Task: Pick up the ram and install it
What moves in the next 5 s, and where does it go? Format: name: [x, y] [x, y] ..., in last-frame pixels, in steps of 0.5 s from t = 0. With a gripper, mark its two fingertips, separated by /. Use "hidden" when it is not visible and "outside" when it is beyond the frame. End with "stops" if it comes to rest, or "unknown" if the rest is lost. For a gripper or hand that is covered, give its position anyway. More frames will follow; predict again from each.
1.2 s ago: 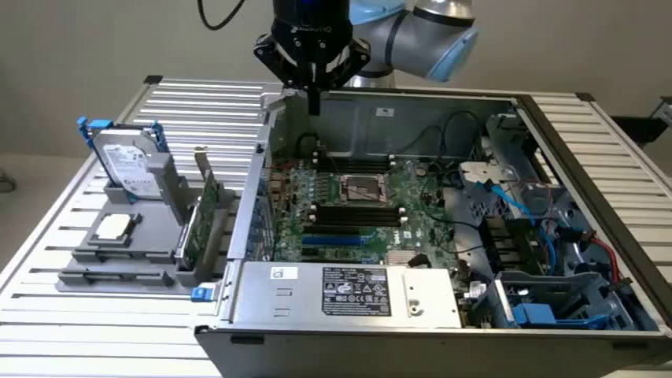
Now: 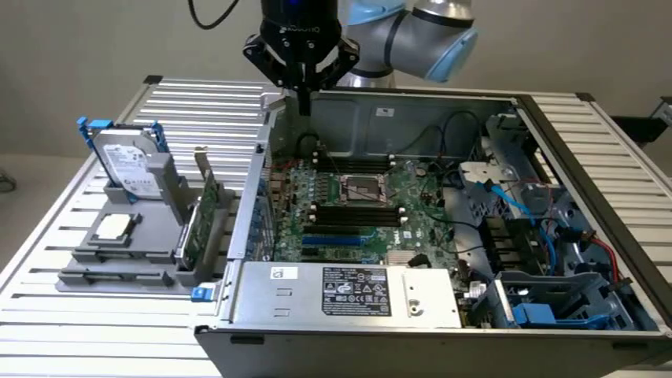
gripper: [306, 110]/[306, 110] [288, 111]/[287, 111] [270, 112]/[270, 112] [252, 113]/[252, 113] [234, 113]/[234, 113] [215, 114]/[214, 114] [197, 115]/[196, 115] [179, 117]/[179, 117] [164, 120]/[164, 120] [148, 125]/[148, 125] [135, 134]/[134, 134]

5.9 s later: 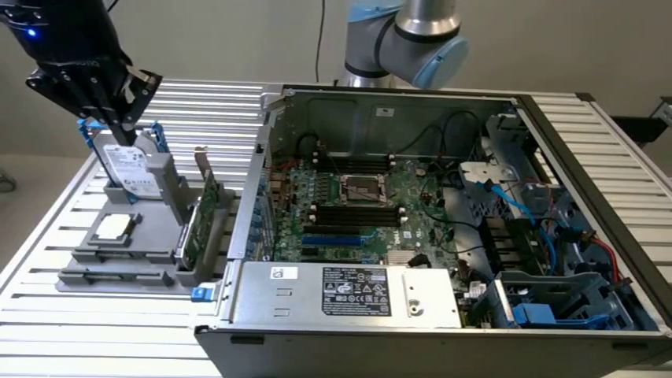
gripper: [129, 141]/[128, 141] [121, 143]/[120, 143] [112, 149]/[112, 149] [107, 154]/[106, 154] [104, 157]/[103, 157] [101, 160]/[100, 160] [97, 164]/[97, 164] [94, 166]/[94, 166] [89, 172]/[89, 172] [87, 176]/[86, 176] [88, 178]/[88, 178]

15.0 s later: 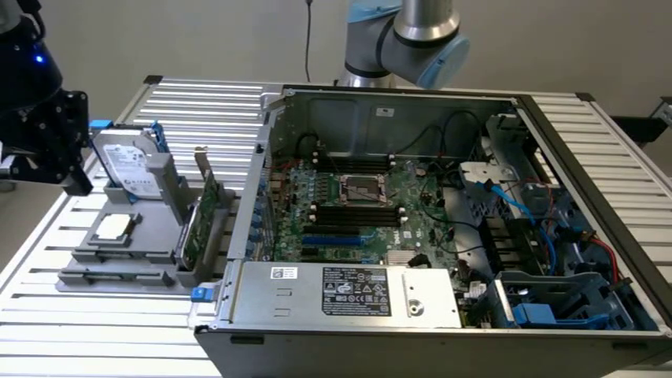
gripper: [82, 192]/[82, 193] [83, 193]/[82, 193] [83, 193]/[83, 194] [86, 187]/[80, 200] [82, 188]/[75, 207] [74, 195]/[66, 213] [74, 203]/[66, 221] [77, 210]/[69, 229] [80, 217]/[73, 235] [84, 222]/[77, 240] [88, 226]/[80, 245]

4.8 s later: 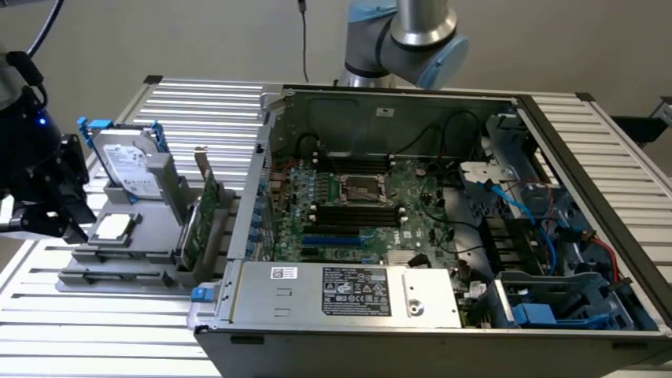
gripper: [86, 224]/[79, 243] [91, 229]/[82, 247] [95, 233]/[86, 252] [99, 237]/[90, 256] [102, 242]/[93, 260] [106, 246]/[96, 264] [109, 250]/[100, 268] [112, 253]/[103, 271] [115, 257]/[106, 275] [117, 261]/[109, 278] [120, 264]/[112, 282]

